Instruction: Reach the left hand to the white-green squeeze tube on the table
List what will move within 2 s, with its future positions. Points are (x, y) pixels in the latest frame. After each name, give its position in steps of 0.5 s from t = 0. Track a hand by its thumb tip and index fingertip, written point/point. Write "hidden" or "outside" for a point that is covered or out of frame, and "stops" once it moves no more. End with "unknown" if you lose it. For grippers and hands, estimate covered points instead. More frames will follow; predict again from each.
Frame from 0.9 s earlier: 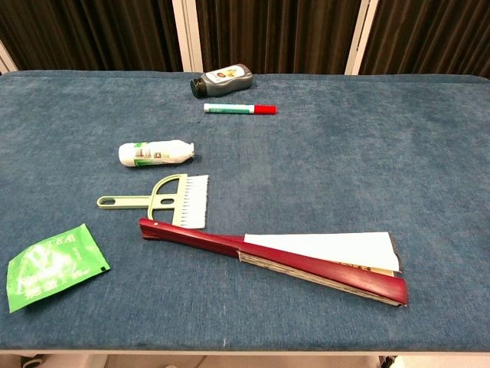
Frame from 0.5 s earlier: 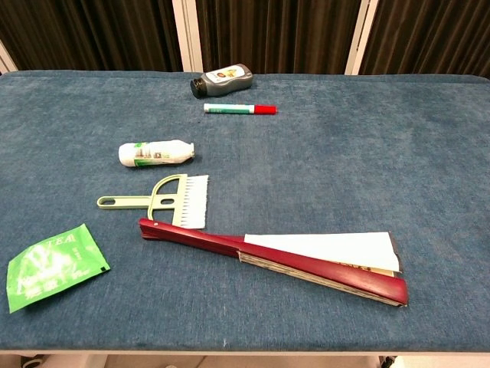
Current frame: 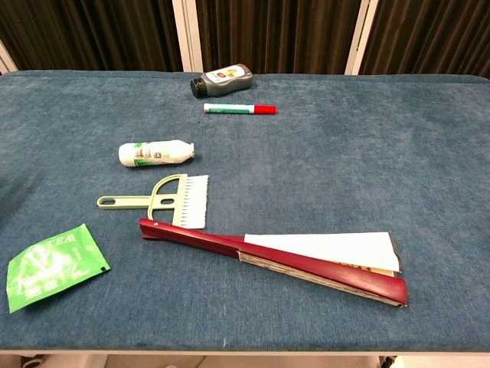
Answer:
left robot hand: outside (80, 171)/(109, 106) (127, 171)/(155, 120) (148, 168)/(170, 133) (150, 163)/(164, 141)

